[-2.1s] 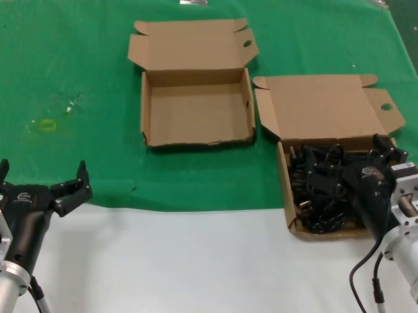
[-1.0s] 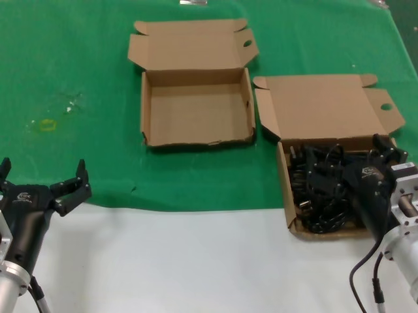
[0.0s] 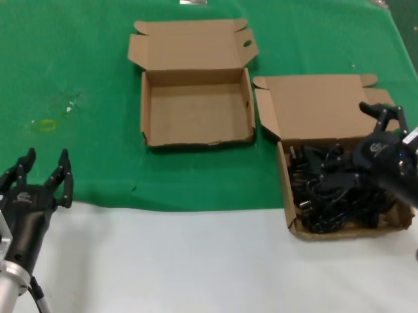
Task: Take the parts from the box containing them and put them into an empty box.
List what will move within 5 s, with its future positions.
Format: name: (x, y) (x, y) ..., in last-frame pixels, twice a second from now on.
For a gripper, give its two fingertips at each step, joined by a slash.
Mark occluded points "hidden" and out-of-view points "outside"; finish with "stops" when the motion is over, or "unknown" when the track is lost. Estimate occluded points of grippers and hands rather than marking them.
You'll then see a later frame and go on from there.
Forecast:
bundled black power cord: (342, 164) (342, 164) (342, 164) (342, 164) (342, 164) (341, 162) (341, 152) (340, 143) (330, 133) (288, 120) (245, 108)
robot's left gripper: (26, 158)/(62, 157) (38, 155)/(52, 155) (42, 155)/(48, 155) stops
robot's right gripper: (309, 153)/(361, 108) (330, 196)/(345, 129) (375, 208)/(356, 143) (370, 194)/(346, 134) (365, 202)/(344, 149) (361, 201)/(346, 164) (354, 189)/(349, 175) (356, 168)/(353, 159) (335, 136)/(334, 126) (285, 121)/(284, 112) (237, 110)/(236, 101)

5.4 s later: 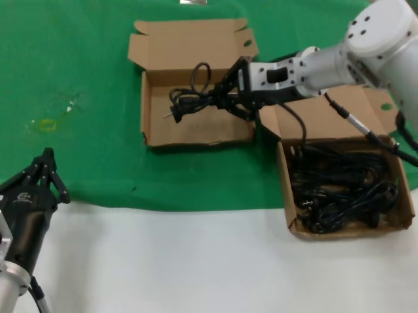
robot's left gripper: (43, 155)/(47, 155) (43, 155)/(47, 155) (43, 155)/(47, 155) (43, 155)/(47, 155) (43, 155)/(47, 155) (42, 155)/(48, 155) (33, 156)/(56, 155) (20, 159)/(67, 158) (7, 164)/(76, 162) (3, 166)/(79, 164) (3, 166)/(79, 164)
robot's right gripper: (214, 102)/(213, 93) (200, 109)/(199, 100) (204, 108)/(203, 99) (206, 106)/(204, 92) (208, 104)/(207, 69) (208, 112)/(209, 60) (195, 136)/(209, 79) (196, 148)/(225, 98) (218, 152)/(261, 113) (260, 153)/(313, 127) (310, 152)/(373, 138)

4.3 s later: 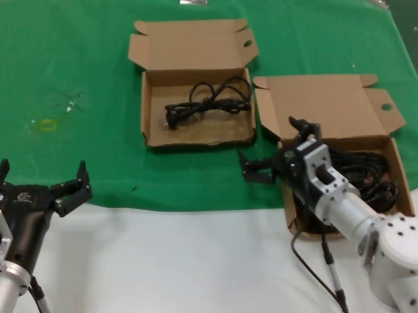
robot's right gripper: (241, 153)/(291, 121) (292, 153)/(352, 134) (314, 152)/(378, 138) stops

